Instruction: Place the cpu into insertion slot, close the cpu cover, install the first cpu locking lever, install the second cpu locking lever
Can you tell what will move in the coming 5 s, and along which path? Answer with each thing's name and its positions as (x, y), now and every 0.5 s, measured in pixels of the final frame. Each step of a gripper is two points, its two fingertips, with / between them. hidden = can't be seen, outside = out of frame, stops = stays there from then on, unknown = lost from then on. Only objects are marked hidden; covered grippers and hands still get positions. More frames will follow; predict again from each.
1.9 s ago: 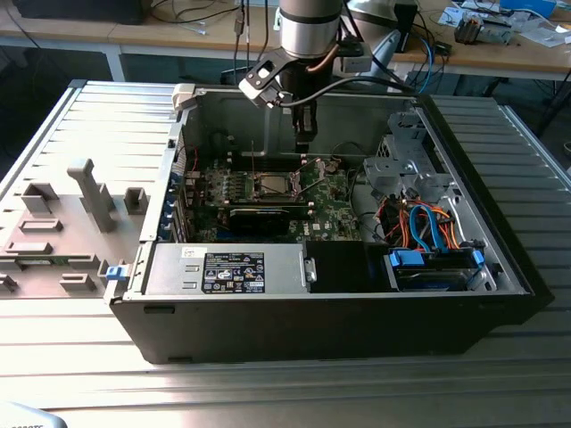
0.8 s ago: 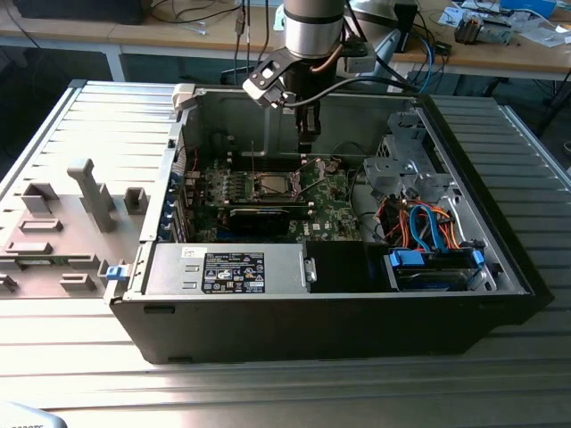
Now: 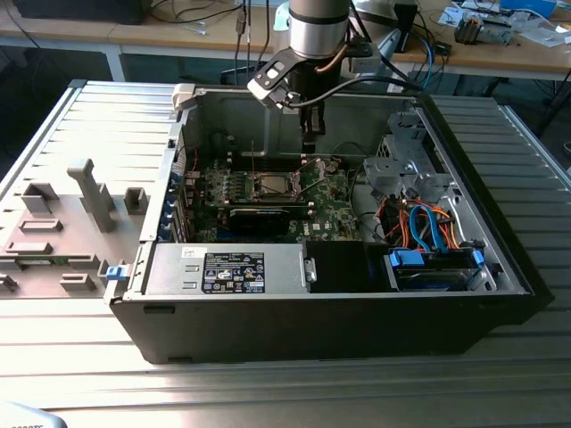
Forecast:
gripper: (308, 152)/(308, 152) (310, 152)/(310, 152) (312, 152)/(312, 152) (316, 153)/(316, 152) (317, 154)/(317, 153) (320, 155)/(320, 154) (322, 155)/(321, 155) stops

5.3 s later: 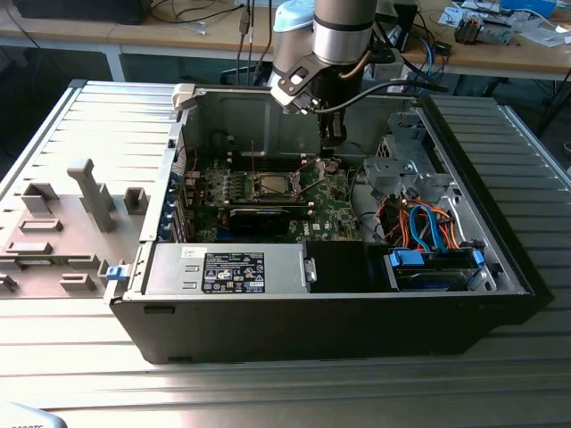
gripper: (325, 156)/(325, 156) (326, 156)/(326, 156) (327, 157)/(327, 156) (330, 158)/(330, 157) (335, 159)/(335, 159) (337, 159)/(337, 159) (339, 160)/(339, 160) (338, 164)/(338, 163) (337, 168)/(337, 167) (334, 172)/(334, 172) (331, 174)/(331, 173)

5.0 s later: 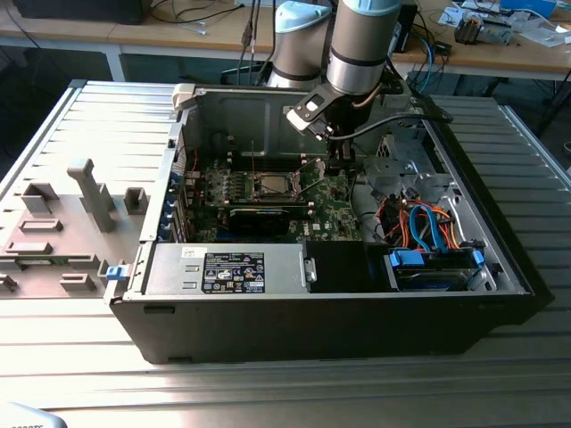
metal CPU socket cover: (310, 176) (308, 175) (307, 174) (305, 174) (304, 173) (303, 173) (302, 173) (300, 172) (299, 172) stops
gripper: (331, 174)/(331, 173) (326, 175)/(326, 174) (326, 175)/(326, 175) (324, 173)/(324, 172) (321, 172)/(321, 171) (318, 172)/(318, 171) (316, 172)/(316, 172) (315, 172)/(315, 172) (312, 172)/(312, 172) (308, 172)/(308, 172) (305, 172)/(305, 172)

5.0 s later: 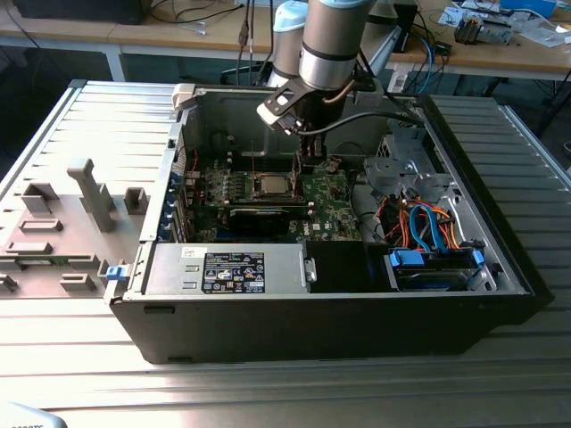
metal CPU socket cover: (295, 171) (281, 179) (275, 183) stops
gripper: (305, 172)/(305, 172) (303, 172)/(303, 172) (300, 172)/(300, 172) (297, 173)/(297, 173) (294, 174)/(294, 174) (289, 176)/(289, 176) (278, 179)/(278, 179) (270, 182)/(270, 182) (266, 184)/(266, 184) stops

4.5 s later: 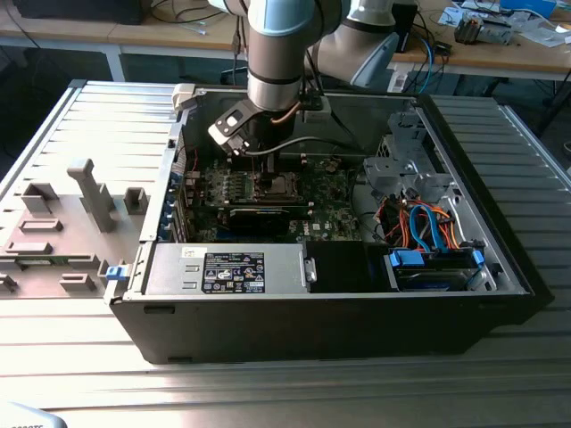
gripper: (266, 186)/(266, 186) (268, 186)/(268, 186) (277, 186)/(277, 186) (280, 180)/(280, 179) (281, 174)/(281, 173) (281, 171)/(281, 171) stops

